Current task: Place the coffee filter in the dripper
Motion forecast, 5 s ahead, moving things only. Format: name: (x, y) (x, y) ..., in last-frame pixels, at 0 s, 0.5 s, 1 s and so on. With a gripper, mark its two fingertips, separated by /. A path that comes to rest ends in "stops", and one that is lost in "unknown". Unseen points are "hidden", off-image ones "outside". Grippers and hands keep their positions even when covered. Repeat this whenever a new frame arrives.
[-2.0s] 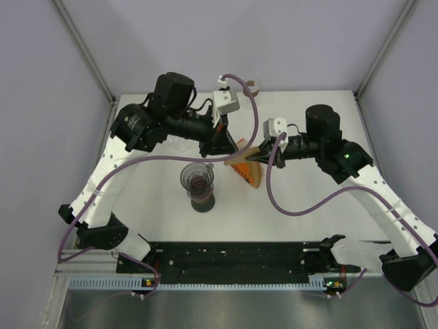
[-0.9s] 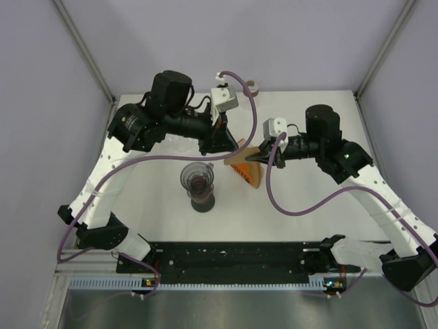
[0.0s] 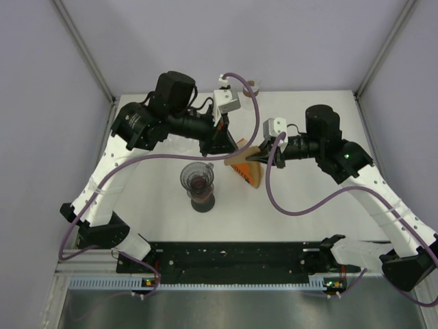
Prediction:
brown paper coffee filter: (242, 156) (242, 156) (242, 158) (245, 157) (243, 157) (242, 157) (242, 154) (237, 149) (210, 135) (203, 138) (196, 144)
robot's left gripper: (238, 151)/(238, 151) (238, 149)/(238, 149) (239, 153)/(239, 153) (238, 152)/(238, 152) (238, 152)/(239, 154) (239, 153)/(239, 153) (238, 150)/(238, 150) (210, 118)/(223, 137) (193, 133)/(202, 158) (193, 155)/(193, 155) (184, 159)/(184, 159)
robot's right gripper: (245, 158)/(245, 158) (245, 158)/(245, 158) (246, 157)/(246, 157) (246, 157)/(246, 157) (246, 158)/(246, 157) (246, 157)/(246, 157) (246, 157)/(246, 157) (244, 148)/(244, 148) (208, 143)/(208, 142) (195, 147)/(195, 147) (205, 161)/(204, 134)

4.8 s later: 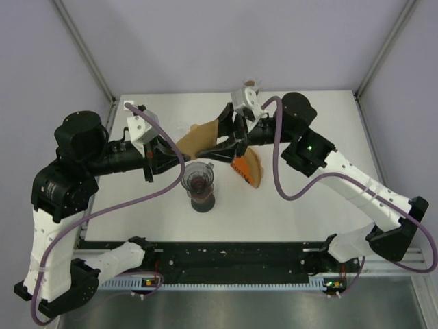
brown paper coffee filter: (198, 139) (194, 154) (192, 155) (192, 155) (191, 156) (199, 163) (204, 153) (198, 162) (198, 167) (203, 173) (203, 179)
robot's left gripper: (190, 156)/(190, 156) (182, 156)/(182, 156) (180, 154)/(180, 154) (181, 155)/(181, 155) (181, 155)/(181, 155) (182, 154)/(182, 154) (184, 154)/(184, 154) (177, 167)/(177, 167) (185, 167)/(185, 167) (190, 162)/(194, 194) (202, 160)/(206, 181)
robot's right gripper: (195, 155)/(193, 140) (211, 151)/(210, 131) (201, 160)/(201, 155) (202, 158)/(202, 156) (201, 157)/(201, 157) (201, 155)/(201, 155) (211, 178)/(211, 178) (217, 178)/(216, 160) (206, 182)/(205, 155) (206, 177)/(206, 177) (206, 185)/(206, 185)

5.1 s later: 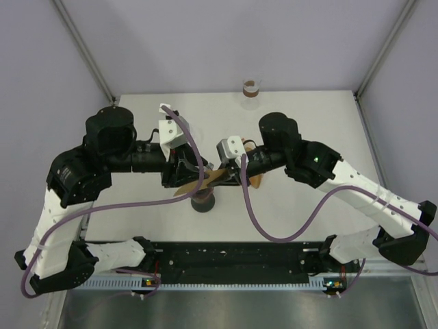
robot's left gripper: (207, 163)/(209, 175) (208, 171)/(208, 171) (207, 165)/(207, 165) (208, 168)/(208, 168) (207, 168)/(207, 168) (205, 156)/(207, 166) (208, 168)/(208, 169) (208, 161)/(208, 161) (207, 157)/(207, 157) (206, 159)/(208, 170) (207, 165)/(208, 169)

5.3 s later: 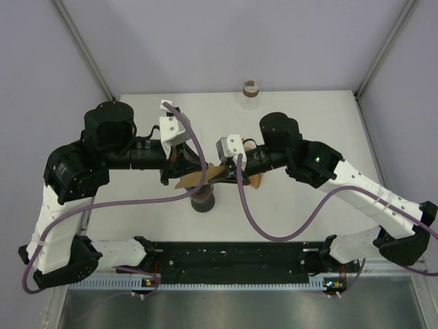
robot's left gripper: (208, 166)/(208, 166) (209, 159)/(209, 159) (210, 162)/(210, 162) (210, 167)/(210, 167) (210, 171)/(210, 172) (209, 170)/(210, 173) (207, 164)/(209, 172) (201, 154)/(206, 166) (194, 142)/(208, 170) (204, 163)/(209, 181) (204, 167)/(206, 176)
robot's right gripper: (207, 182)/(207, 181) (208, 182)/(208, 182) (209, 184)/(209, 184) (209, 184)/(209, 184) (208, 182)/(208, 182) (209, 180)/(209, 180) (208, 179)/(208, 179) (208, 178)/(208, 178) (208, 177)/(208, 177) (208, 176)/(208, 176) (205, 169)/(205, 169)

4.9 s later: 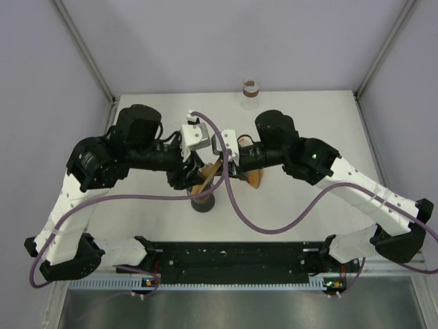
brown paper coffee filter: (207, 176) (201, 168) (199, 170) (189, 149) (180, 128) (179, 121) (179, 124) (179, 120) (179, 116) stops
robot's left gripper: (204, 166)/(208, 181) (201, 162)/(203, 170) (203, 166)/(203, 166) (192, 142)/(192, 142) (174, 118)/(174, 118) (174, 117)/(174, 117) (174, 117)/(174, 117) (172, 117)/(172, 117) (167, 109)/(172, 112) (162, 107)/(162, 107) (164, 109)/(164, 109)
robot's right gripper: (208, 174)/(208, 173) (204, 164)/(204, 164) (202, 165)/(202, 165) (220, 137)/(230, 123) (185, 137)/(196, 123) (180, 125)/(183, 122) (179, 119)/(185, 113) (177, 120)/(177, 120) (180, 117)/(180, 117) (190, 112)/(190, 112) (188, 112)/(194, 109)

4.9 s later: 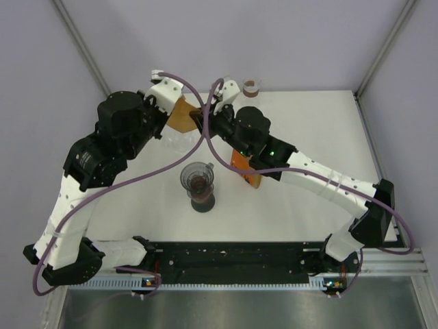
brown paper coffee filter: (181, 115) (180, 113) (187, 111) (194, 125) (200, 143) (195, 171) (195, 173) (195, 174) (196, 176) stops
robot's left gripper: (162, 108)/(162, 108) (166, 111)/(166, 111) (164, 109)/(164, 109) (160, 110)/(180, 125) (138, 115)/(166, 127) (135, 133)/(161, 140) (135, 134)/(160, 140) (135, 154)/(157, 152) (157, 168)/(174, 165) (166, 172)/(178, 167) (172, 173)/(178, 170)
robot's right gripper: (191, 112)/(195, 109) (185, 108)/(185, 108) (200, 103)/(201, 103) (202, 109)/(202, 109) (211, 150)/(211, 150) (207, 174)/(208, 172) (199, 156)/(205, 151) (193, 171)/(193, 171) (191, 181)/(191, 181) (193, 182)/(193, 182) (193, 185)/(193, 184)

